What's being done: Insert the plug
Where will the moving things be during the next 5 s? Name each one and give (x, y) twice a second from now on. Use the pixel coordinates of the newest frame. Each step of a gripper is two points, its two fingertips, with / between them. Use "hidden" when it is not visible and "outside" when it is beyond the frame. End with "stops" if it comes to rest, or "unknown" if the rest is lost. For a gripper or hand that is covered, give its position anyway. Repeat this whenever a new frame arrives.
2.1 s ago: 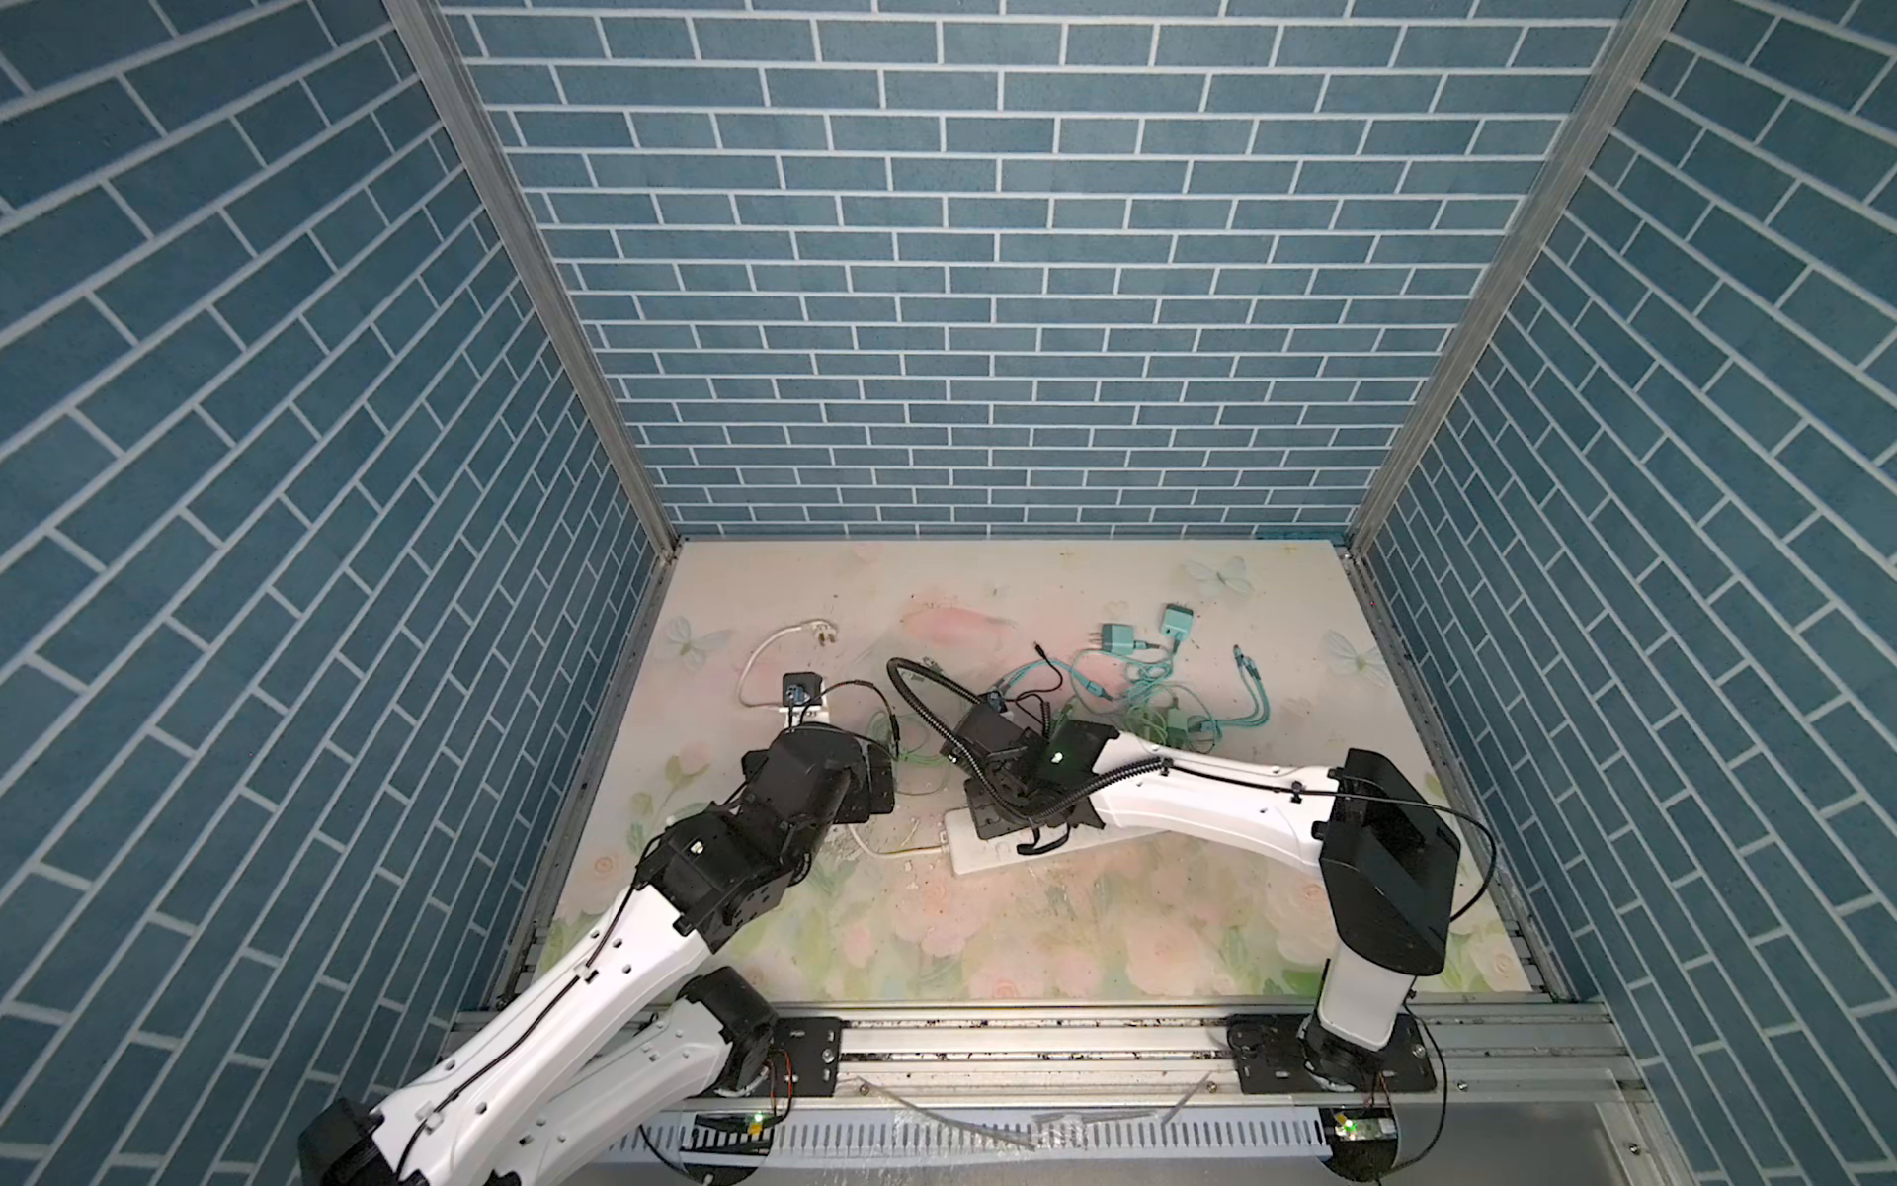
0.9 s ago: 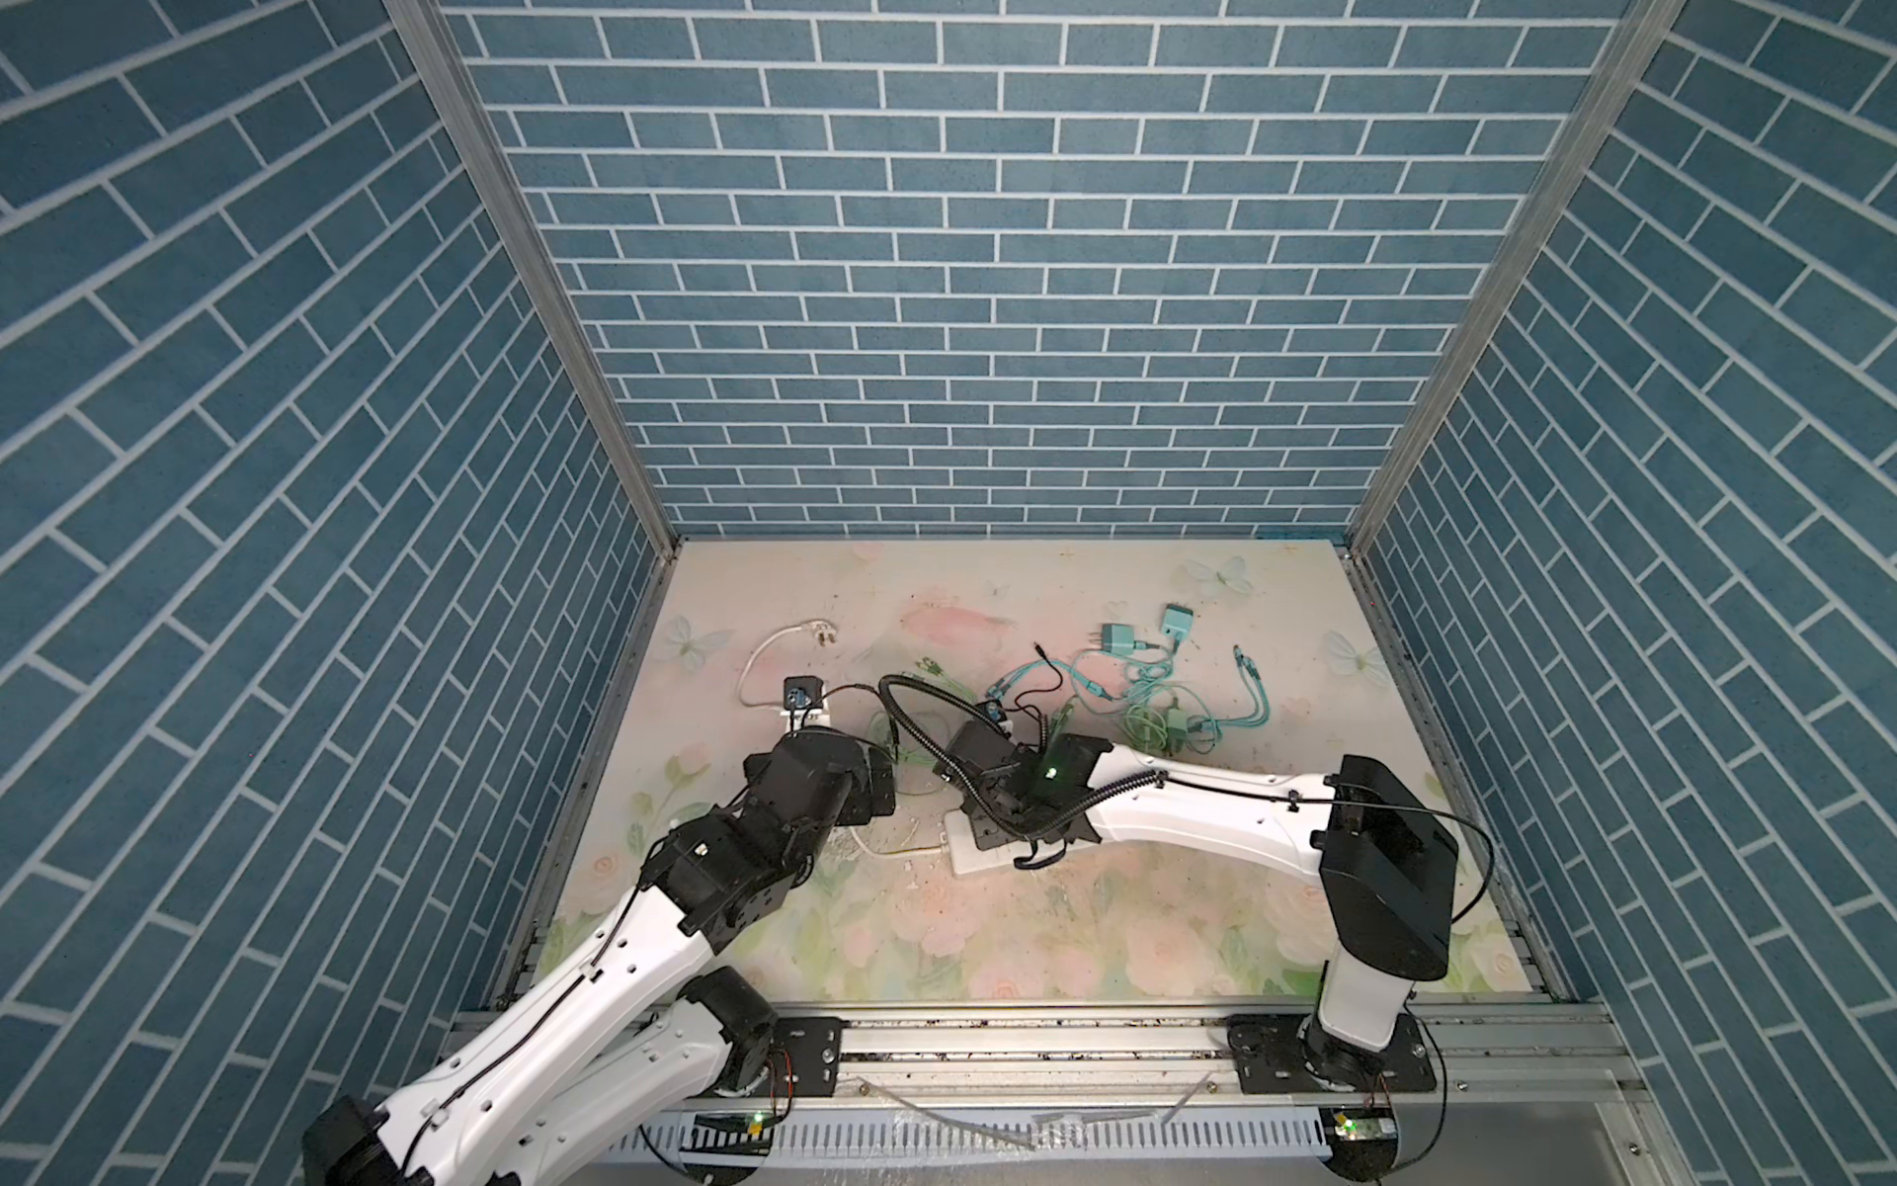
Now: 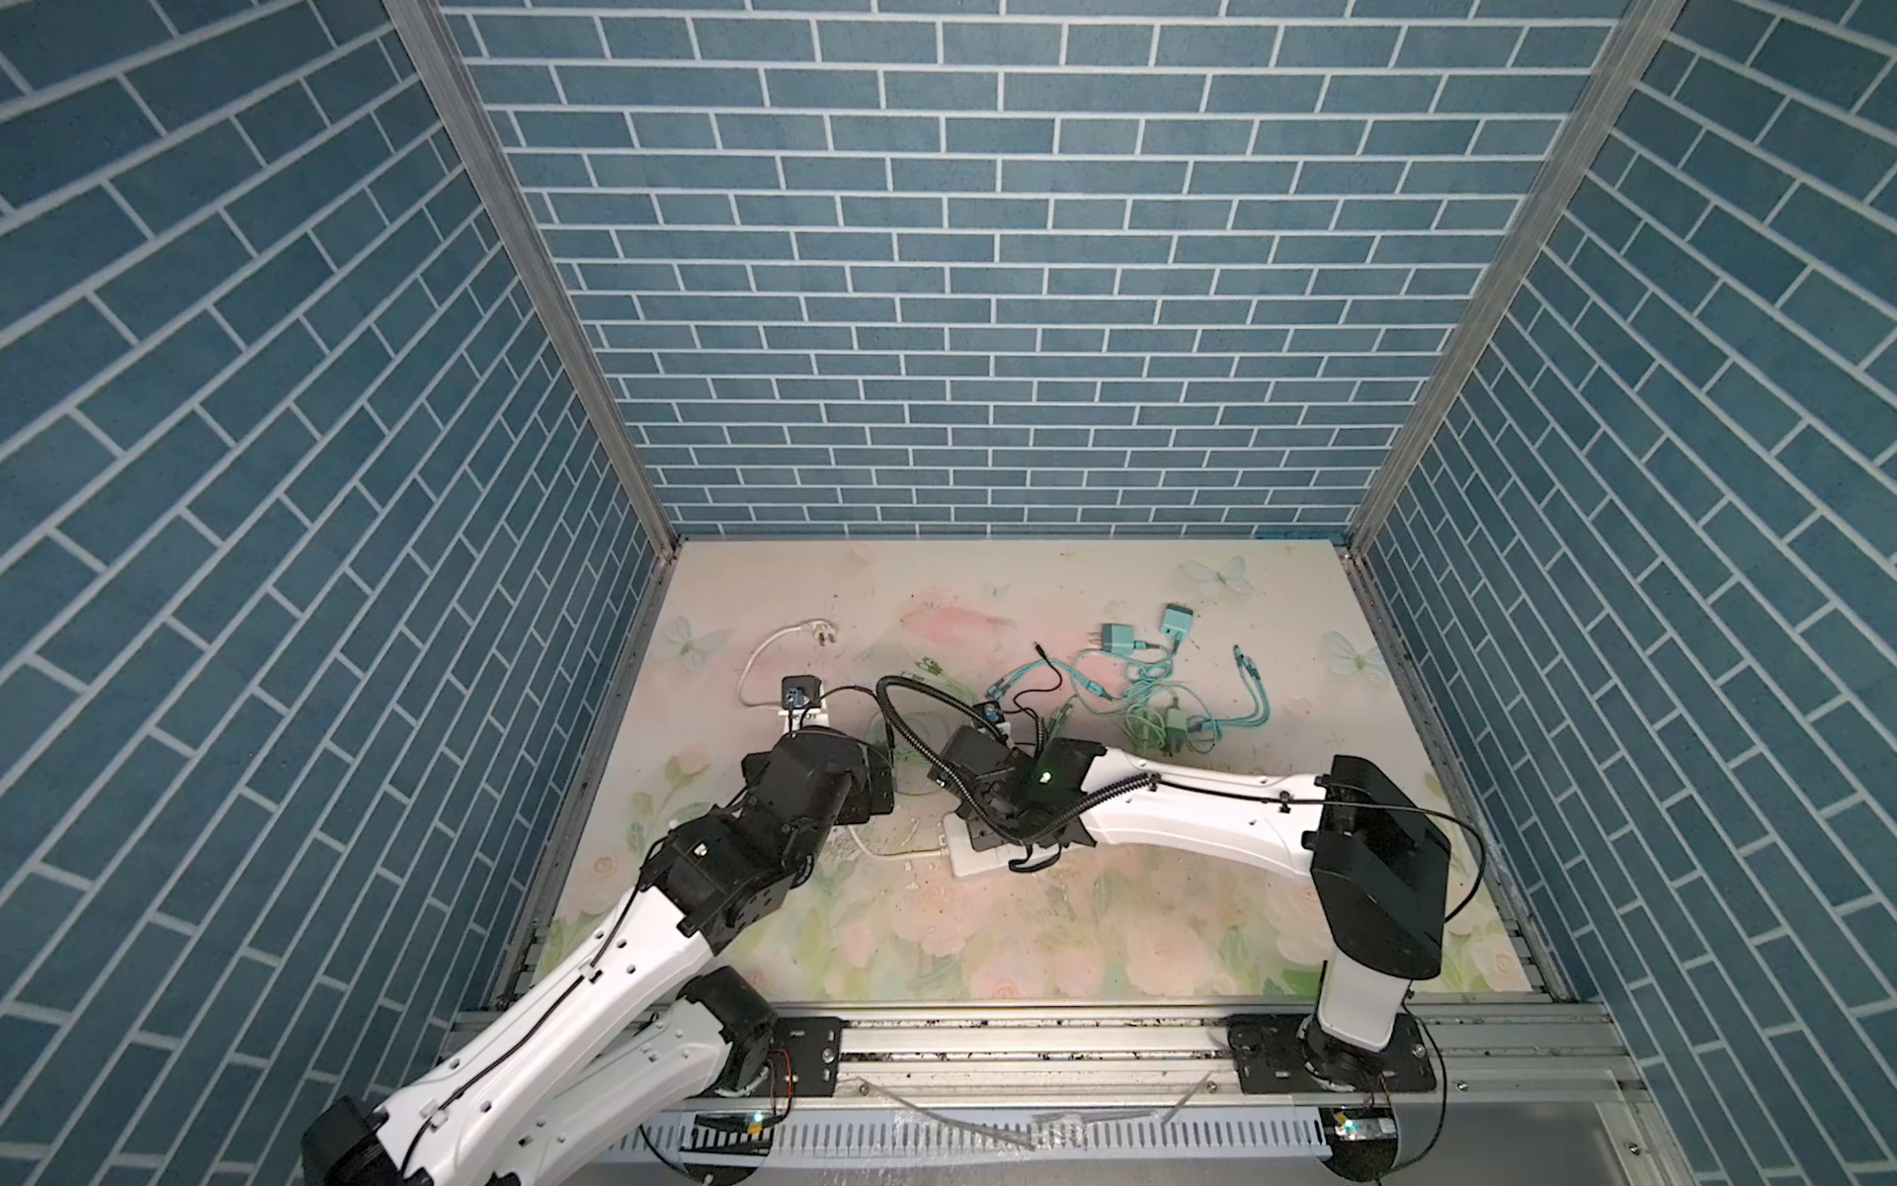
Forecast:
robot's left gripper: (796, 753)/(880, 749) (790, 751)/(876, 746) (782, 760)/(867, 754) (782, 761)/(867, 756) (788, 760)/(872, 756) (805, 743)/(889, 740) (820, 738)/(902, 736) (854, 735)/(933, 738) (865, 694)/(942, 697) (889, 744)/(945, 746) (875, 759)/(927, 758)
robot's right gripper: (984, 811)/(1007, 804) (979, 821)/(1003, 814) (980, 828)/(1003, 820) (969, 830)/(998, 817) (971, 832)/(1015, 812) (977, 805)/(1023, 786) (992, 800)/(1035, 785) (983, 801)/(1025, 785) (1040, 745)/(1083, 739) (1084, 720)/(1124, 723) (1081, 721)/(1117, 723)

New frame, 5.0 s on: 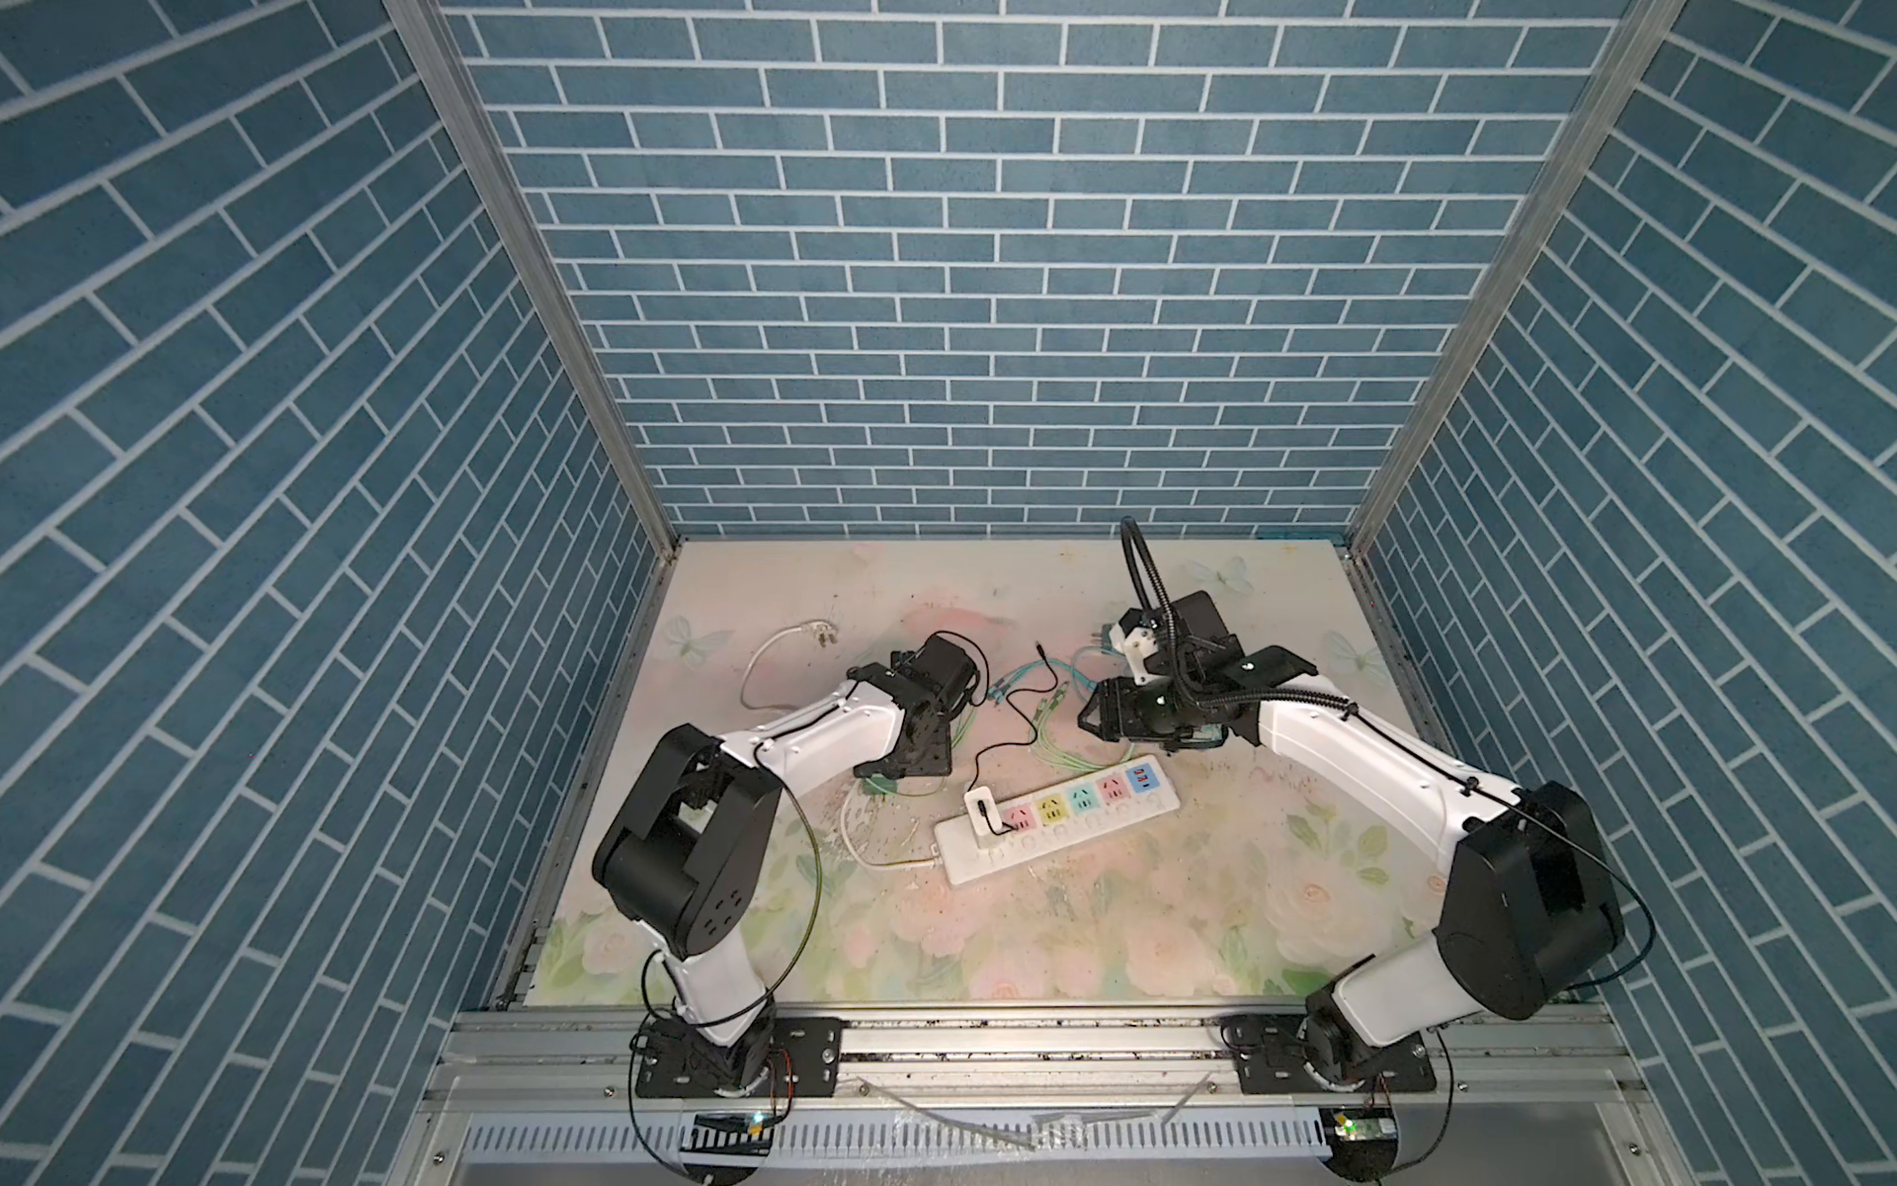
green charger plug: (880, 777) (880, 777) hidden hidden hidden hidden hidden (1079, 658) (1103, 672) (1120, 679) (1123, 682)
robot's left gripper: (875, 759)/(927, 758) (875, 759)/(926, 758) (858, 774)/(910, 772) (867, 778)/(910, 775) (876, 774)/(908, 772) (902, 708)/(935, 708) (983, 681)/(1014, 691) (1049, 658)/(1077, 671) (1092, 667)/(1118, 688) (1099, 670)/(1125, 692) (1106, 680)/(1130, 704)
robot's right gripper: (1081, 721)/(1117, 723) (1079, 722)/(1114, 724) (1077, 726)/(1111, 728) (1077, 726)/(1110, 728) (1077, 726)/(1110, 728) (1075, 721)/(1108, 723) (1098, 687)/(1128, 692) (1122, 669)/(1150, 676) (1117, 671)/(1144, 680) (1111, 670)/(1135, 680) (1107, 671)/(1126, 678)

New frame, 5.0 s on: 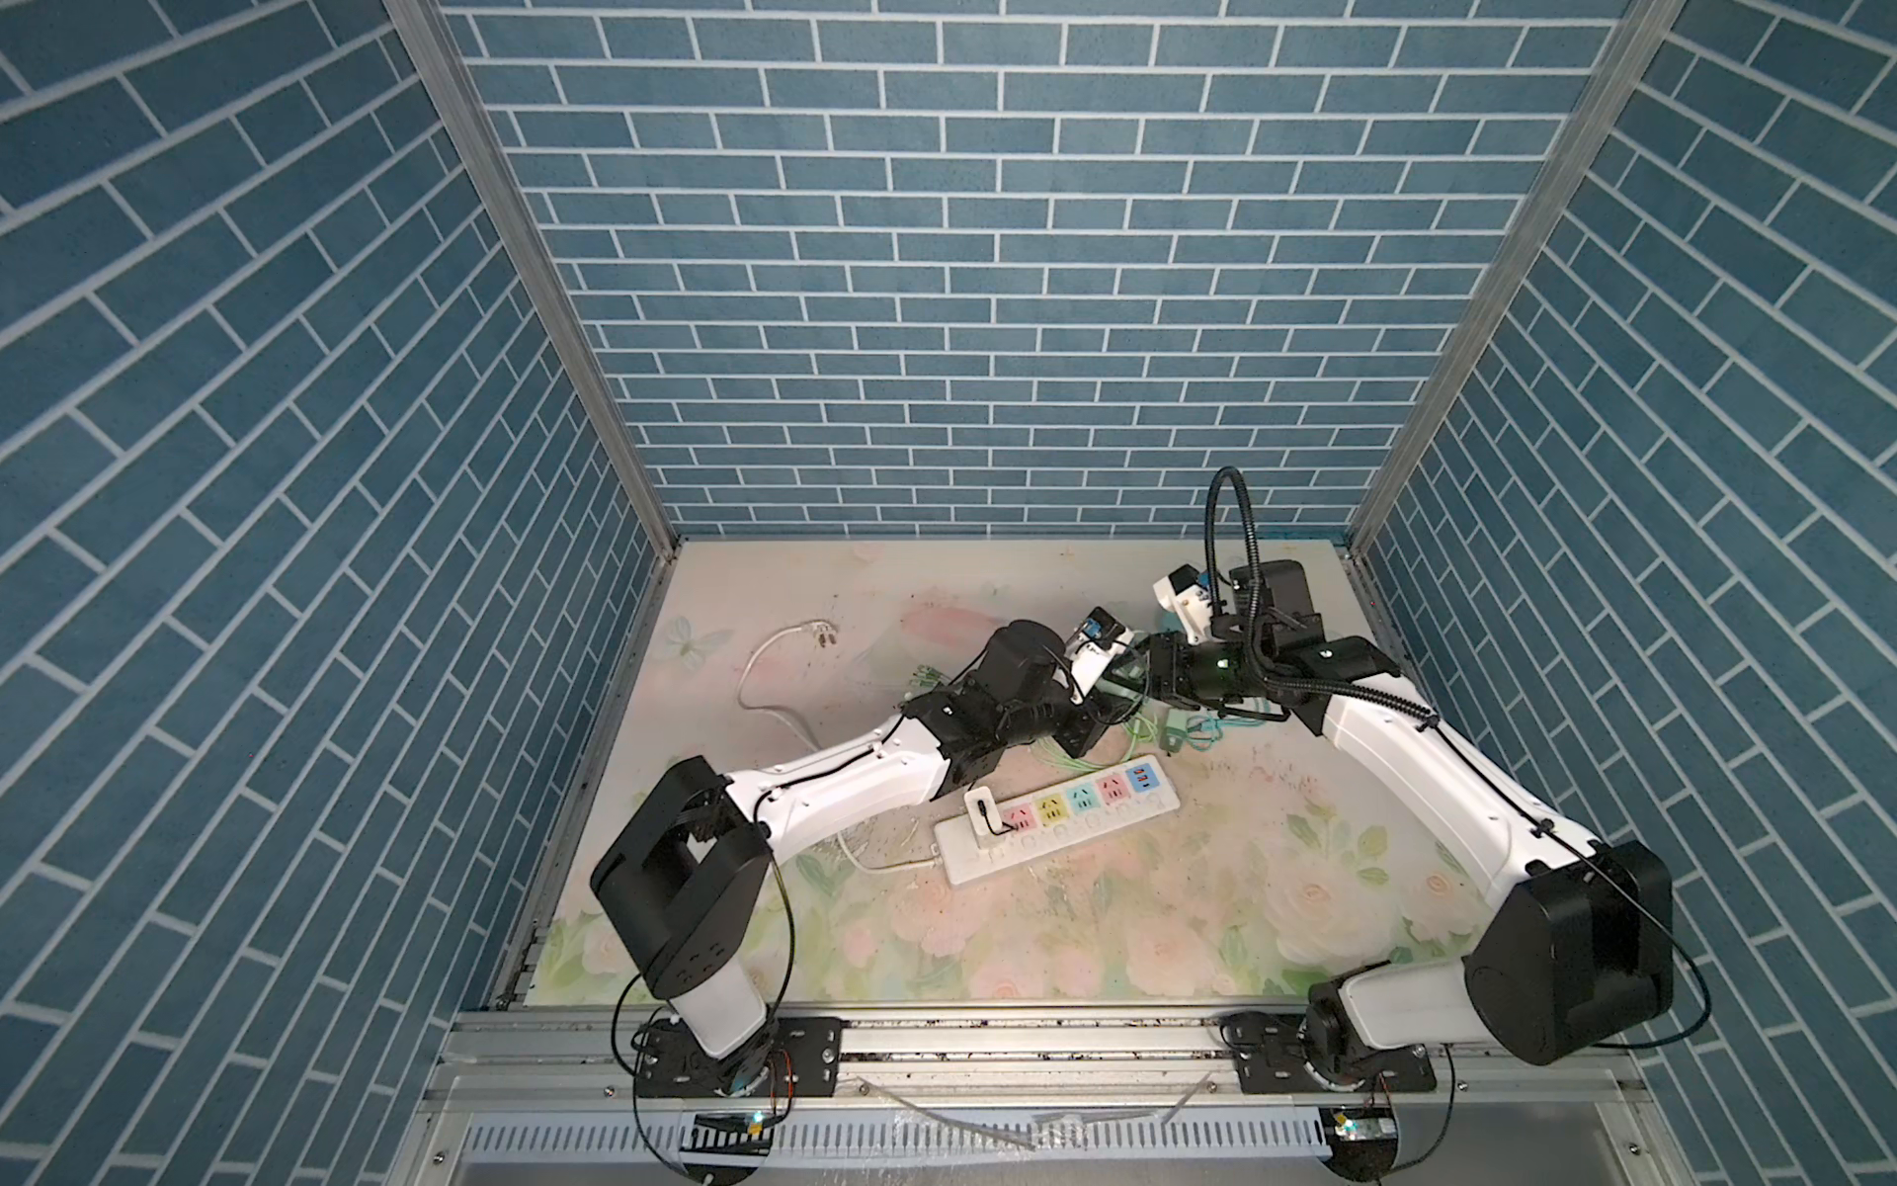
green charger plug: (1123, 682) (1126, 679) (1126, 679) (1122, 669) (1077, 715) (1053, 756) (1049, 786) (1054, 781) (1060, 784) (1065, 790) (1058, 801)
robot's left gripper: (1106, 680)/(1130, 704) (1110, 676)/(1134, 700) (1095, 661)/(1147, 711) (1076, 671)/(1132, 726) (1006, 733)/(1065, 789) (918, 773)/(992, 803) (907, 814)/(981, 837) (912, 828)/(986, 854) (915, 815)/(989, 840) (916, 800)/(992, 817) (917, 796)/(992, 807)
robot's right gripper: (1107, 671)/(1126, 678) (1107, 672)/(1123, 679) (1110, 673)/(1121, 678) (1111, 671)/(1124, 672) (1067, 716)/(1079, 711) (1044, 774)/(1054, 762) (1032, 796)/(1041, 781) (1038, 790)/(1048, 775) (1043, 786)/(1054, 771) (1051, 799)/(1062, 785) (1055, 806)/(1066, 792)

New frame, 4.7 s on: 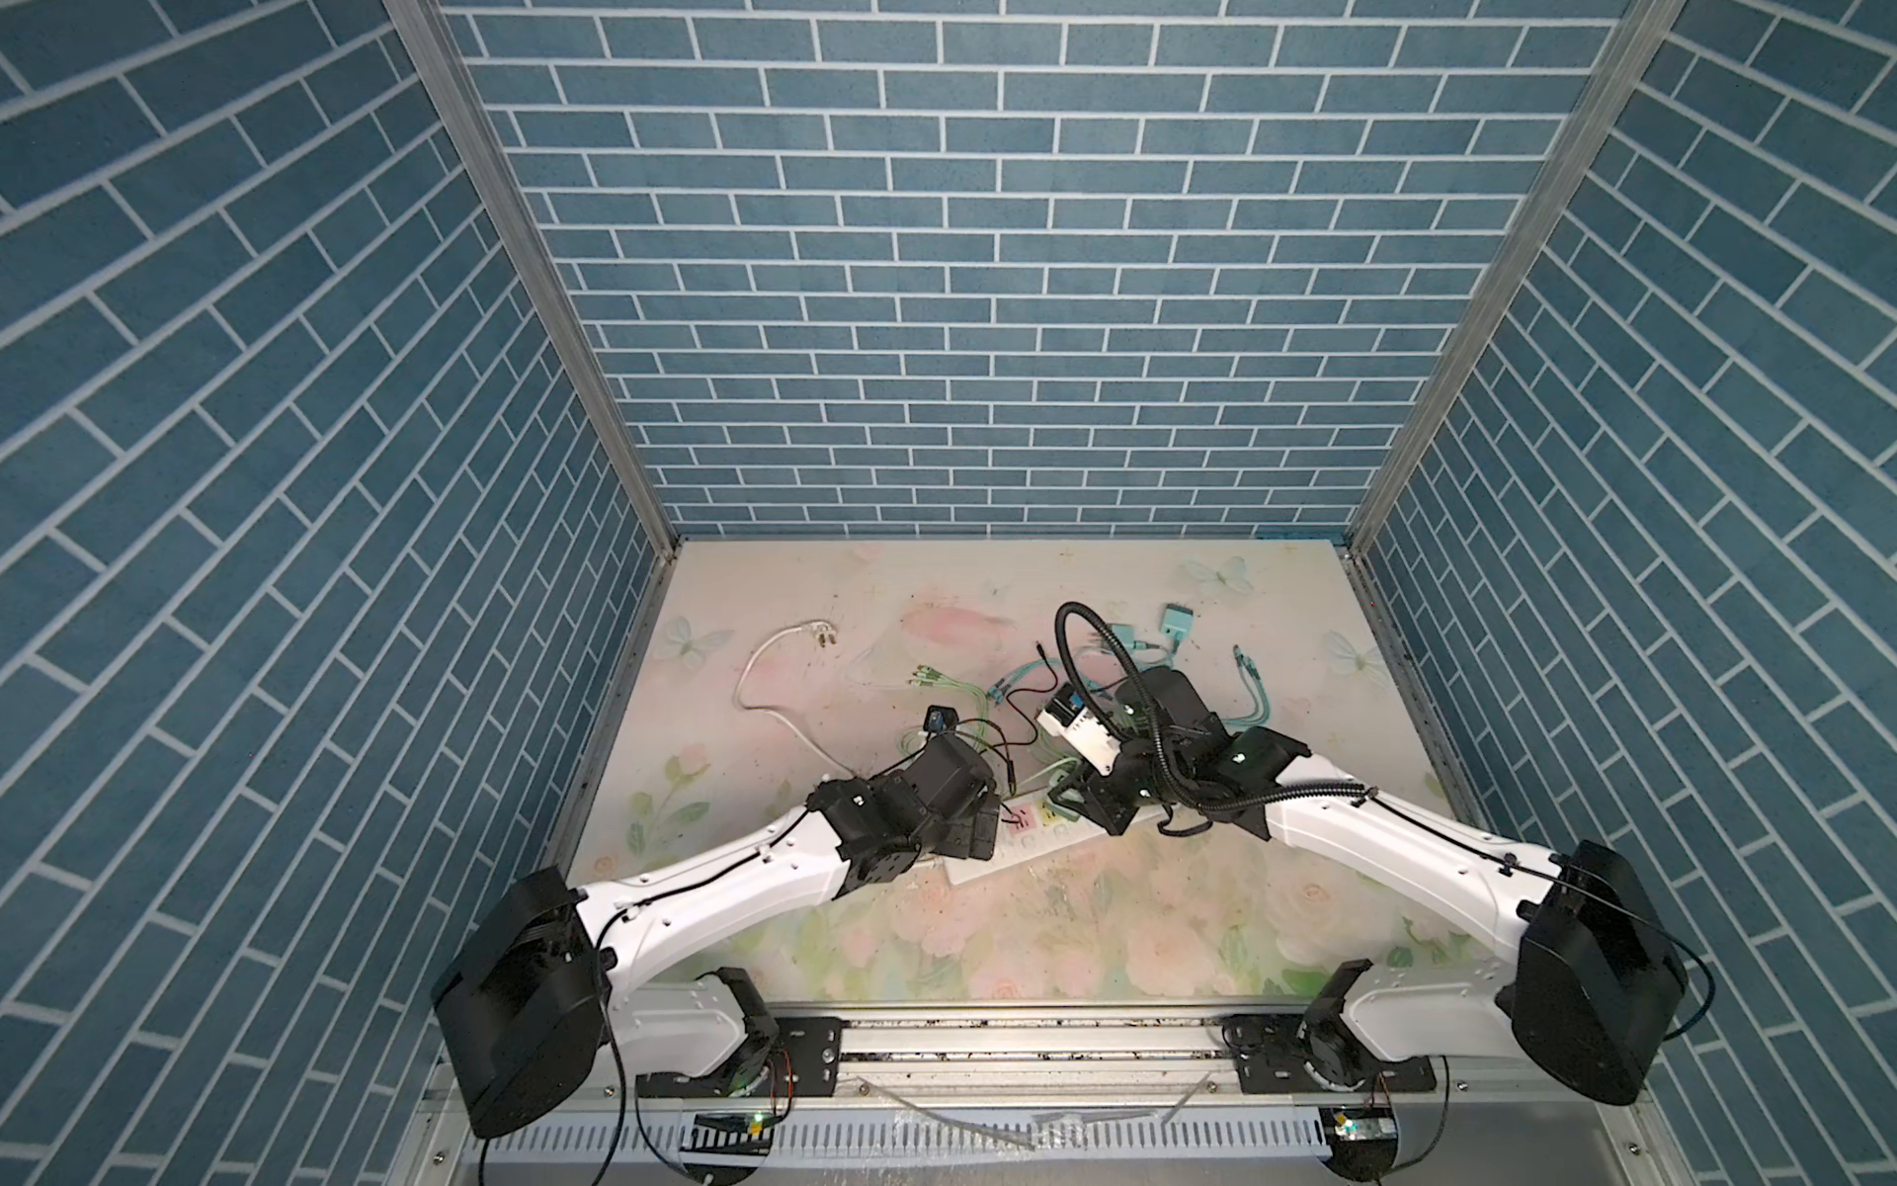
green charger plug: (1067, 792) (1052, 806) (1039, 817) (1030, 811) stops
robot's left gripper: (912, 799)/(988, 813) (916, 795)/(992, 804) (916, 798)/(991, 801) (914, 799)/(989, 802) (919, 800)/(993, 803) (923, 800)/(997, 804) (922, 803)/(996, 805) (922, 809)/(995, 806) (913, 805)/(987, 811) (922, 804)/(996, 817) (913, 843)/(985, 869)
robot's right gripper: (1053, 796)/(1064, 781) (1052, 819)/(1062, 804) (1021, 820)/(1030, 805) (1009, 818)/(1016, 801) stops

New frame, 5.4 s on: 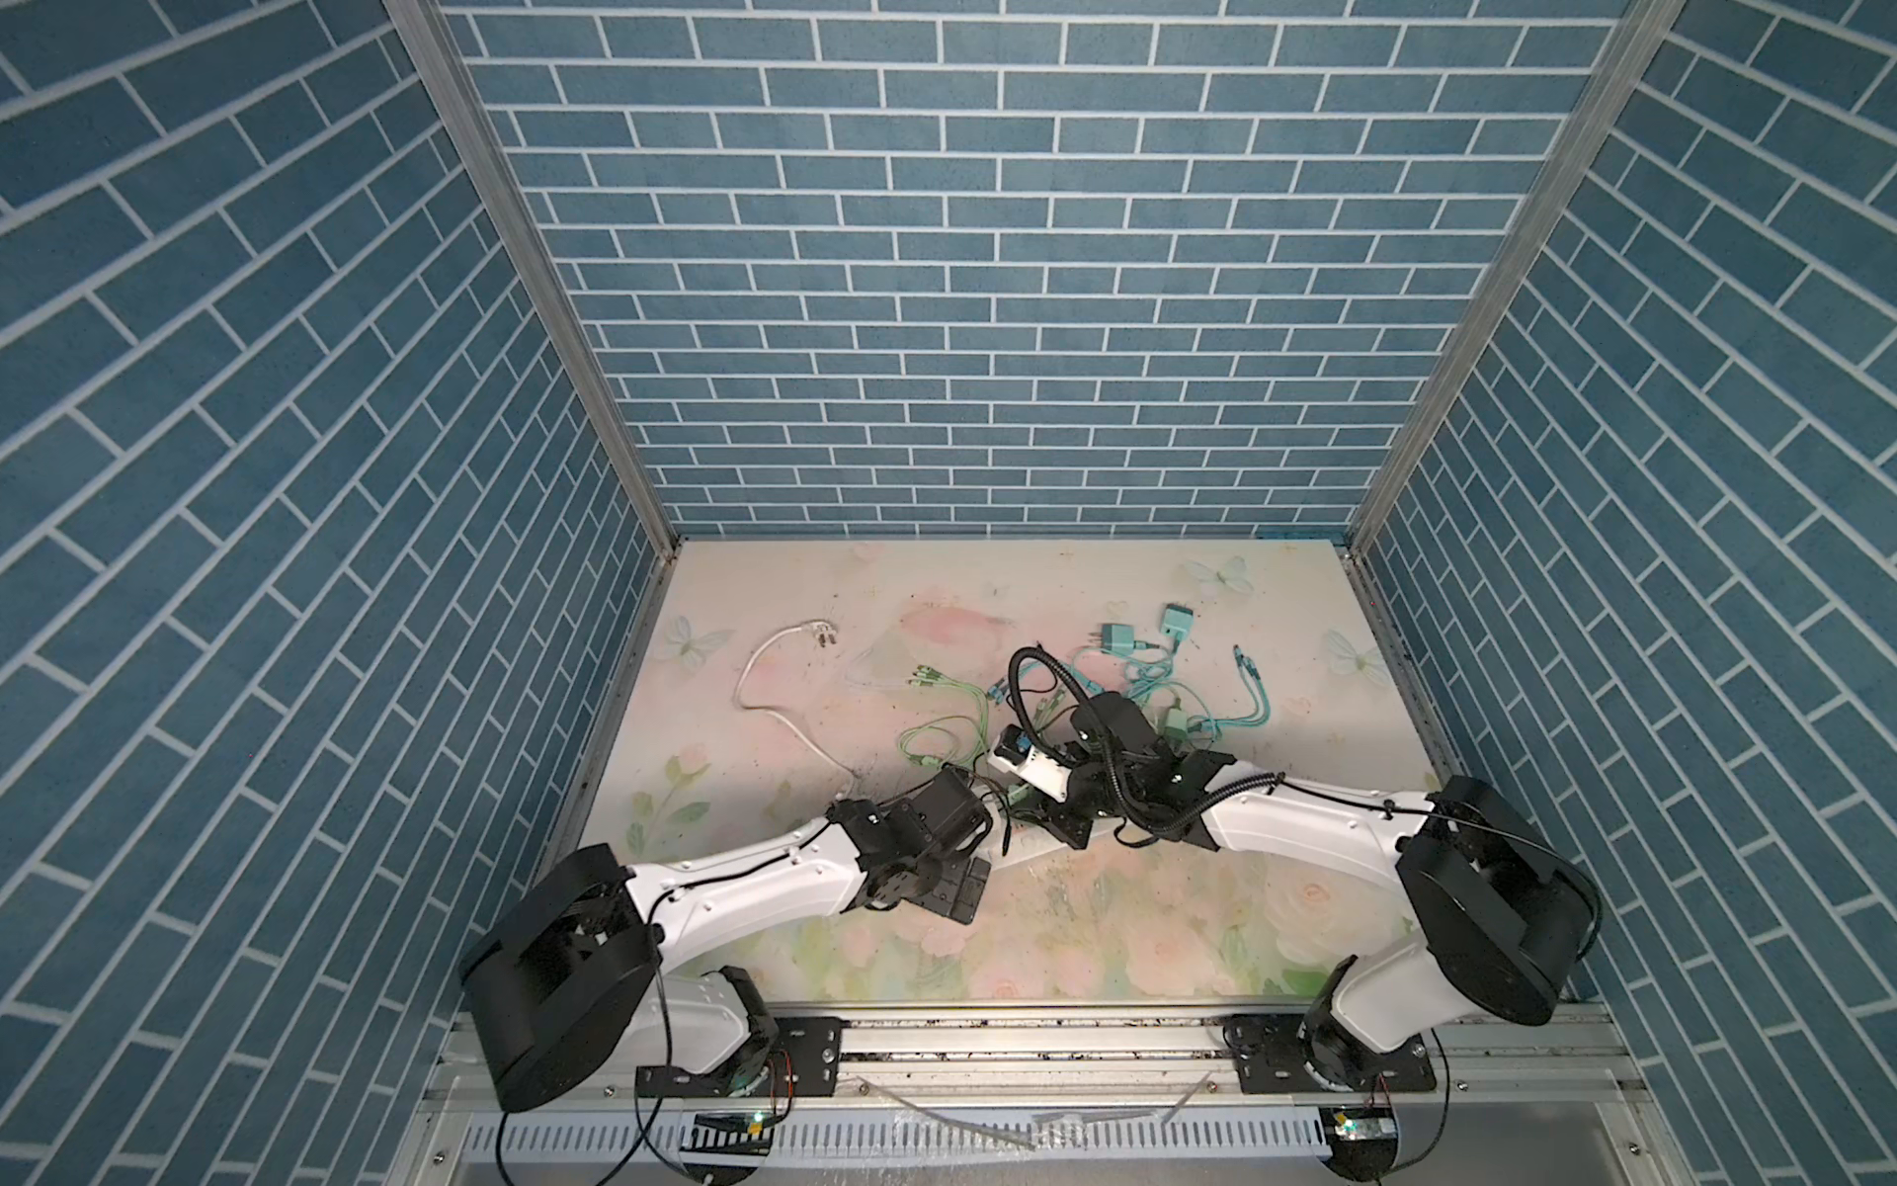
white charger plug: (981, 809) hidden hidden (966, 747) stops
green charger plug: (1023, 804) (1026, 798) (1019, 778) (1003, 755) (1009, 745) (1002, 750) stops
robot's left gripper: (902, 861)/(972, 891) (896, 848)/(966, 872) (870, 832)/(943, 847) (847, 805)/(918, 810) (853, 797)/(923, 803) (863, 784)/(934, 787) (858, 790)/(930, 792) (860, 789)/(931, 790) (862, 789)/(932, 790) (865, 784)/(936, 785) (873, 760)/(946, 760)
robot's right gripper: (1012, 809)/(1018, 791) (1014, 806)/(1020, 788) (1007, 785)/(1013, 768) (989, 759)/(995, 743) (997, 753)/(1004, 737) (990, 760)/(997, 744) (989, 764)/(995, 747) (995, 760)/(1002, 744) (996, 763)/(1003, 747) stops

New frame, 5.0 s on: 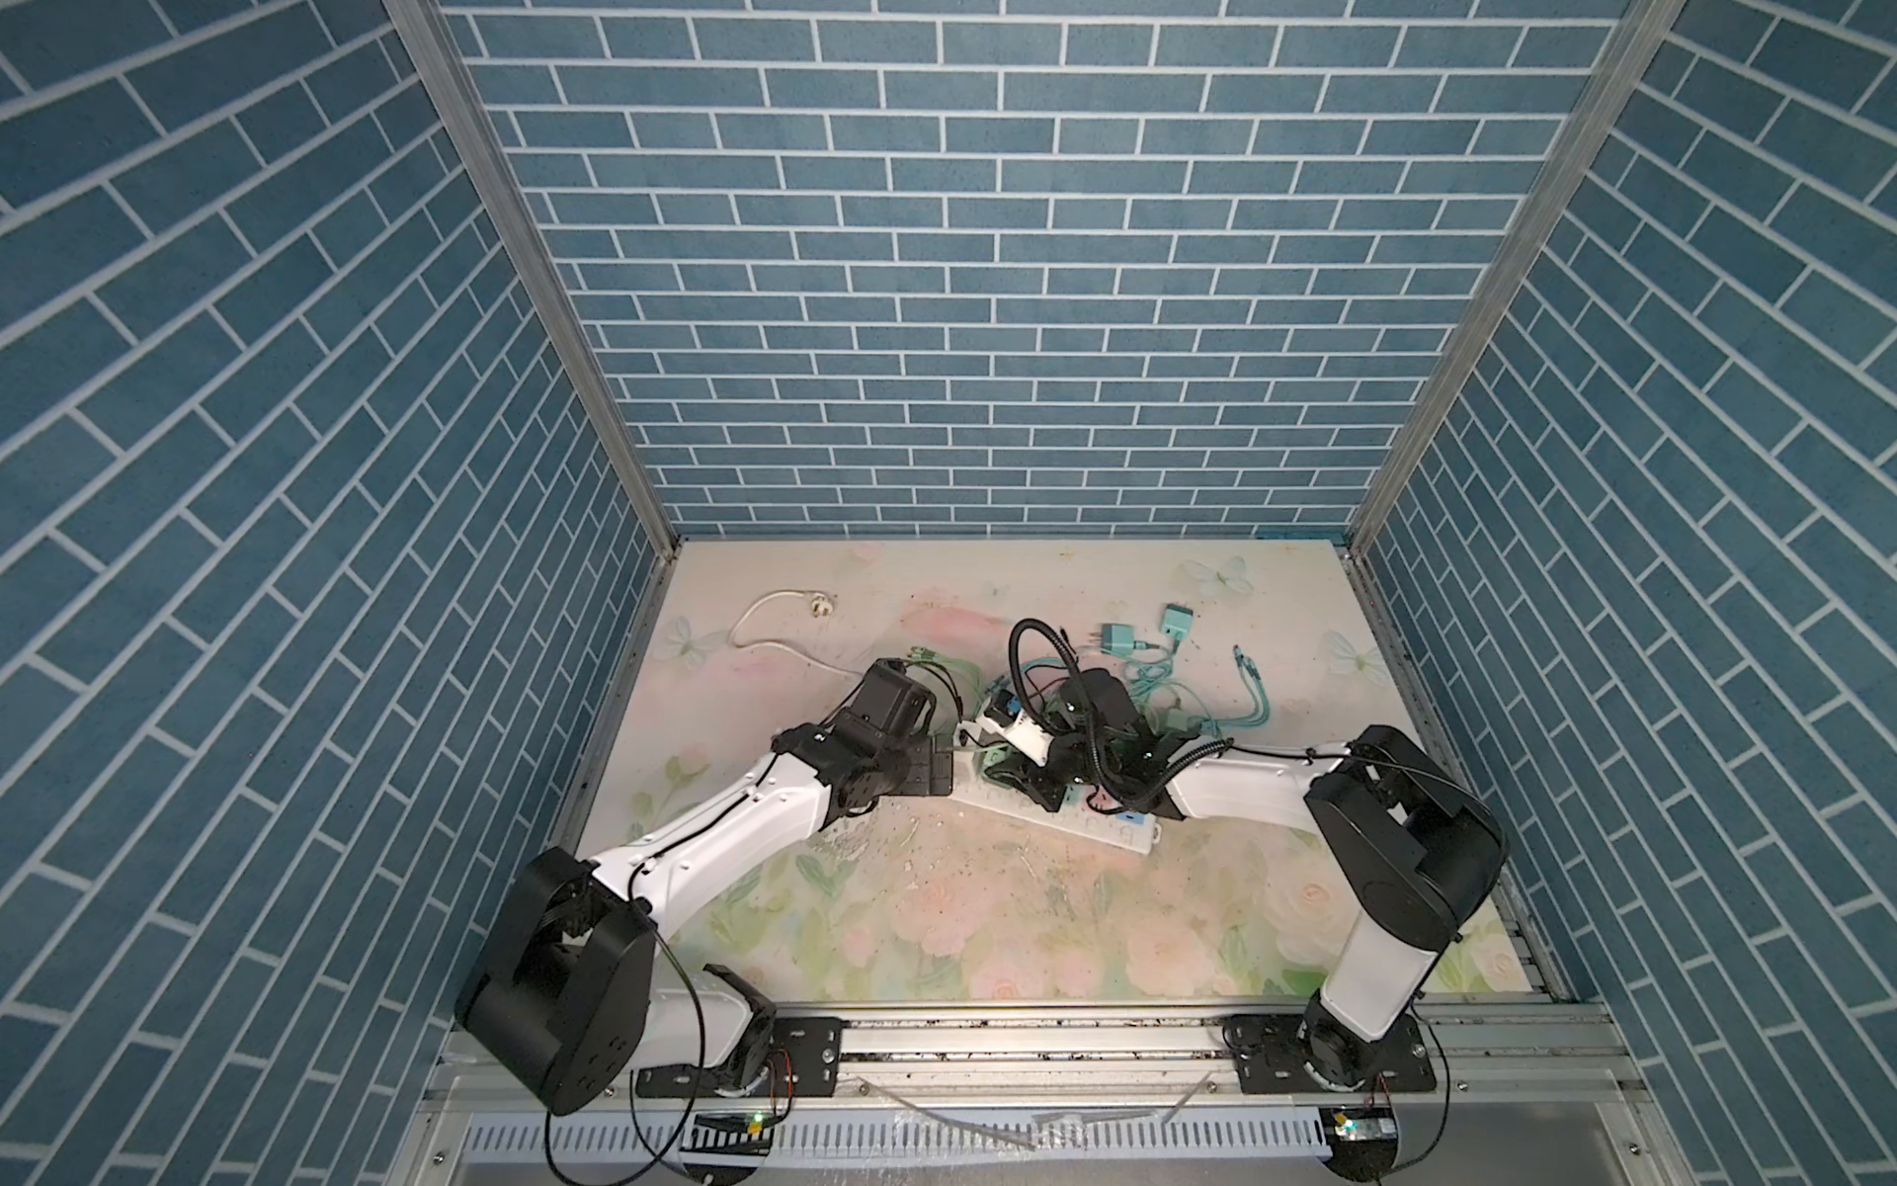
robot's left gripper: (873, 761)/(945, 762) (883, 746)/(956, 749) (892, 744)/(962, 746) (892, 743)/(964, 744) (888, 738)/(960, 740) (877, 752)/(950, 755) (857, 771)/(932, 773) (908, 695)/(984, 710) (1087, 699)/(1156, 733) (1155, 717)/(1221, 751) (1162, 720)/(1225, 754)
robot's right gripper: (989, 774)/(996, 758) (986, 775)/(994, 758) (987, 772)/(996, 756) (989, 771)/(998, 755) (993, 786)/(1005, 768) (1000, 794)/(1013, 775) (1034, 801)/(1047, 782) (1131, 718)/(1152, 711) (1250, 695)/(1272, 702) (1275, 698)/(1293, 706) (1278, 714)/(1295, 722)

